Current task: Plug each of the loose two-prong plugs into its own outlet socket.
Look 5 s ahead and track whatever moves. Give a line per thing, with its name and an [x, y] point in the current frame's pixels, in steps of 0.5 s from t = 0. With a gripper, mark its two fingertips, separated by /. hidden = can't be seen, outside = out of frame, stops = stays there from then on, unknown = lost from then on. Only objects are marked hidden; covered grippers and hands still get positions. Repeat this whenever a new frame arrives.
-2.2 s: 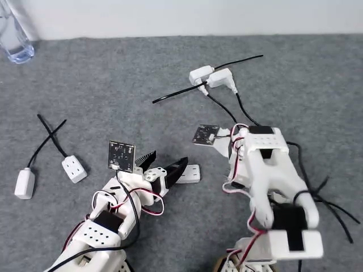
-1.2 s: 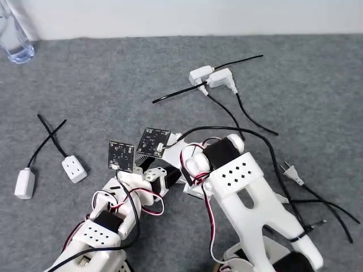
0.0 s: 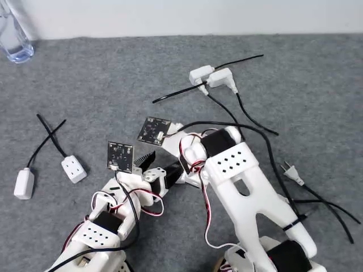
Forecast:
white two-prong plug: hidden hidden hidden hidden hidden hidden [227, 162] [235, 172] [238, 177] hidden hidden
right gripper: [191, 163]/[187, 171] [194, 160]/[190, 168] [195, 159]/[191, 167] [195, 158]/[191, 166] [204, 156]/[199, 164] [219, 154]/[214, 162] [234, 152]/[228, 160] [250, 161]/[244, 176] [250, 166]/[243, 186] [240, 168]/[236, 186] [239, 172]/[236, 182]

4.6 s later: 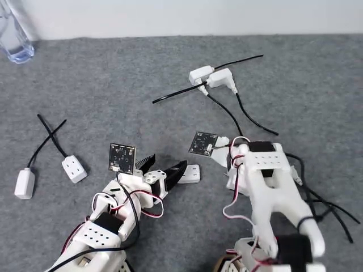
white two-prong plug: hidden hidden hidden hidden hidden hidden hidden [193, 179] [204, 183] [223, 189] [224, 191]
right gripper: [238, 169]/[234, 186] [239, 172]/[236, 181] [238, 170]/[235, 178] [216, 169]/[212, 177] [193, 169]/[189, 176] [187, 168]/[183, 176] [192, 165]/[188, 174] [199, 163]/[195, 171] [227, 165]/[222, 178] [269, 172]/[263, 190] [286, 175]/[279, 193]

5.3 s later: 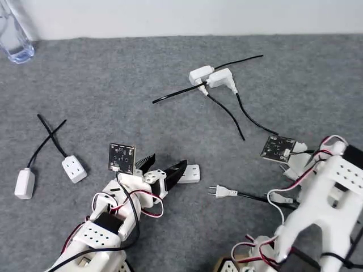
left gripper: [155, 154]/[187, 160] [155, 154]/[187, 160] [155, 154]/[187, 160] [152, 152]/[184, 158] [135, 149]/[167, 151] [117, 146]/[150, 144] [117, 145]/[149, 144] [118, 145]/[150, 144] [119, 145]/[151, 145] [123, 146]/[156, 147] [145, 153]/[176, 157]
right gripper: [297, 177]/[289, 196] [247, 172]/[243, 191] [226, 180]/[223, 198] [222, 184]/[221, 201] [221, 185]/[221, 201] [221, 186]/[221, 200] [222, 186]/[221, 197] [222, 185]/[221, 195] [222, 183]/[221, 193] [220, 182]/[218, 191] [208, 181]/[205, 190]

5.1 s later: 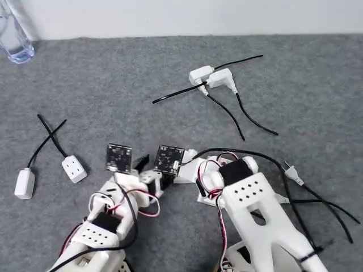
left gripper: [149, 154]/[180, 159] [152, 157]/[183, 164] [155, 159]/[185, 168] [158, 162]/[188, 172] [158, 162]/[188, 172] [156, 158]/[187, 166] [156, 158]/[187, 166] [158, 158]/[188, 168] [141, 150]/[172, 155] [116, 143]/[147, 143] [88, 137]/[121, 131]
right gripper: [205, 181]/[202, 189] [202, 181]/[199, 189] [199, 181]/[195, 189] [195, 181]/[192, 189] [197, 181]/[194, 189] [198, 179]/[195, 187] [198, 177]/[194, 185] [199, 174]/[195, 182] [209, 167]/[205, 175] [208, 161]/[207, 169] [205, 155]/[205, 163]

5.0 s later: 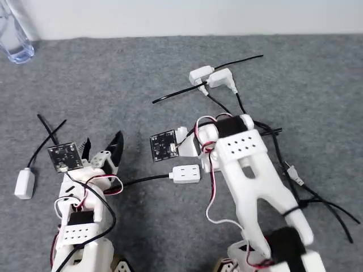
white outlet socket: [185, 174] [185, 174] [185, 174] [185, 174] [185, 174] [185, 175] [185, 175] [174, 176] [170, 177] stops
left gripper: [88, 137]/[121, 131] [95, 139]/[128, 136] [99, 141]/[132, 139] [99, 141]/[132, 139] [99, 141]/[132, 139] [99, 141]/[132, 139] [99, 141]/[132, 139] [99, 141]/[132, 139] [116, 142]/[149, 141] [129, 143]/[162, 143] [131, 142]/[163, 143]
right gripper: [205, 155]/[205, 163] [198, 156]/[198, 164] [193, 158]/[194, 166] [193, 159]/[194, 168] [193, 160]/[194, 169] [197, 163]/[198, 172] [198, 164]/[199, 172] [185, 166]/[185, 174] [179, 161]/[177, 169] [175, 158]/[172, 165] [172, 159]/[169, 167]

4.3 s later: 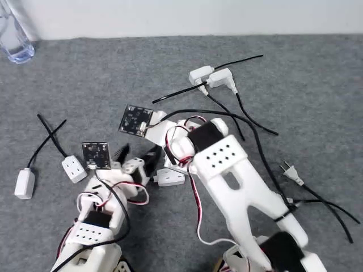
left gripper: [129, 143]/[161, 143] [130, 142]/[162, 143] [132, 141]/[163, 142] [132, 141]/[163, 142] [131, 141]/[163, 142] [127, 141]/[159, 139] [116, 150]/[149, 150] [109, 157]/[142, 158] stops
right gripper: [176, 157]/[173, 165] [174, 158]/[170, 166] [171, 160]/[167, 168] [170, 155]/[166, 163] [173, 153]/[169, 161] [185, 153]/[182, 161] [185, 161]/[184, 169] [180, 167]/[181, 175] [177, 166]/[178, 175] stops

